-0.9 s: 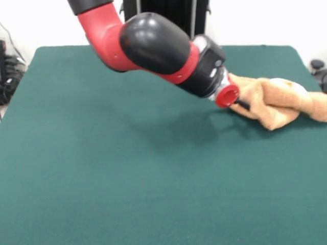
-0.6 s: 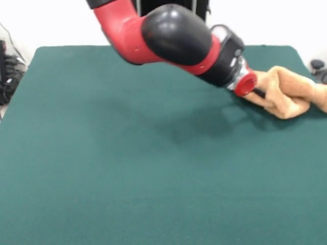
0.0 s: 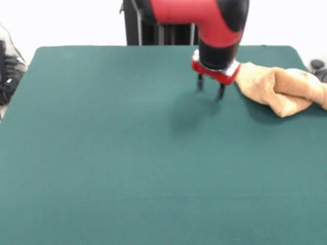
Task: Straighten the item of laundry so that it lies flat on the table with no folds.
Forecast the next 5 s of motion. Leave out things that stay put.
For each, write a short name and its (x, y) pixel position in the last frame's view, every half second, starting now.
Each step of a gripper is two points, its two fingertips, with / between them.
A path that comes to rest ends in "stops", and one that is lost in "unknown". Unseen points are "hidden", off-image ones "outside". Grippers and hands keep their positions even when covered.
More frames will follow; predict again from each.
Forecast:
red gripper with black fingers: (220, 98)/(200, 90) (193, 104)/(172, 94) (158, 143)/(154, 125) (162, 145)/(159, 128) (192, 137)/(186, 118) (200, 132)/(193, 114) (212, 120)/(205, 103) (232, 104)/(223, 88) (256, 90)/(245, 75) (286, 79)/(272, 66) (291, 91)/(274, 79)

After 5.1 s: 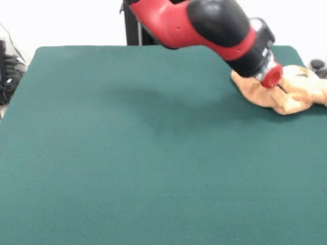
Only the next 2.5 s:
orange towel: (285, 90) (277, 88) (236, 116) (197, 141) (188, 144) (174, 143)
red gripper with black fingers: (290, 96)/(272, 83) (286, 95)/(262, 87) (245, 125)/(219, 114) (174, 148)/(150, 132) (152, 151)/(126, 133) (132, 156)/(118, 141)

